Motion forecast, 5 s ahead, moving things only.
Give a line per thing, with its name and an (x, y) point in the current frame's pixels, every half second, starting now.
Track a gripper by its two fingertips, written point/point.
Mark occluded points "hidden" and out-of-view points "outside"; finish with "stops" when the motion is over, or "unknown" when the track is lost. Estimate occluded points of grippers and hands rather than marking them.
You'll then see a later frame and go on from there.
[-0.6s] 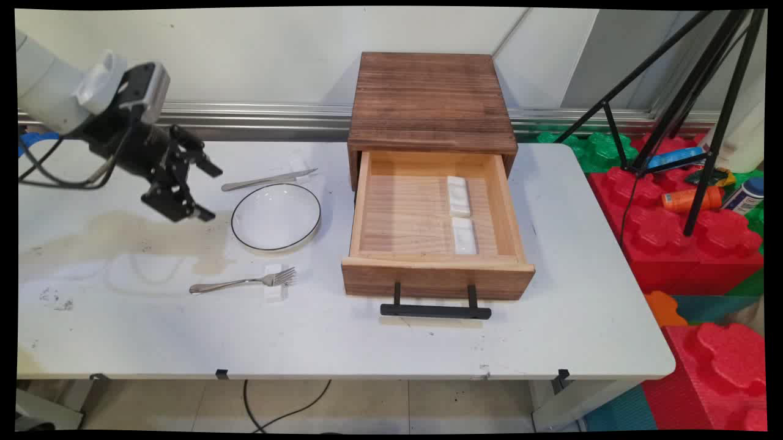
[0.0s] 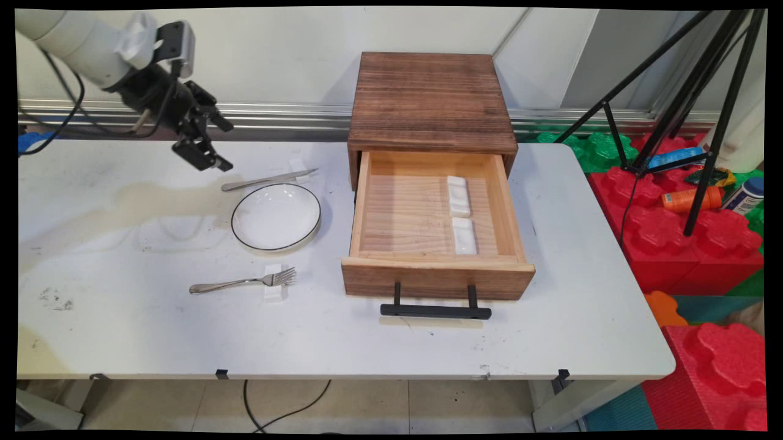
silver table knife: (269, 180) (269, 180) (269, 180) (269, 180) (269, 180) (269, 178) (269, 175) (267, 164) (265, 147) (268, 118) (284, 93)
black robot gripper: (230, 167)/(231, 127) (245, 165)/(247, 128) (259, 163)/(262, 130) (268, 174)/(272, 143) (273, 181)/(277, 151) (274, 182)/(278, 160) (276, 180)/(279, 172) (275, 169)/(277, 162) (273, 152)/(276, 144) (276, 123)/(279, 116) (292, 98)/(294, 91)

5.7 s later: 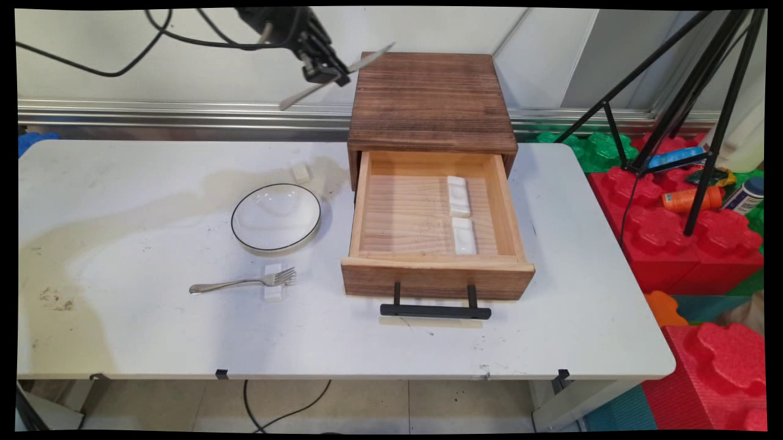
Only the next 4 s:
silver table knife: (336, 76) (394, 90) (429, 112) (440, 136) (440, 157) (437, 172) (431, 182) (426, 192) (422, 198)
black robot gripper: (344, 83)/(346, 75) (401, 97)/(403, 87) (435, 119)/(438, 110) (446, 143)/(450, 135) (445, 164)/(449, 156) (441, 179)/(444, 170) (436, 188)/(440, 180) (432, 197)/(435, 189) (429, 203)/(432, 194)

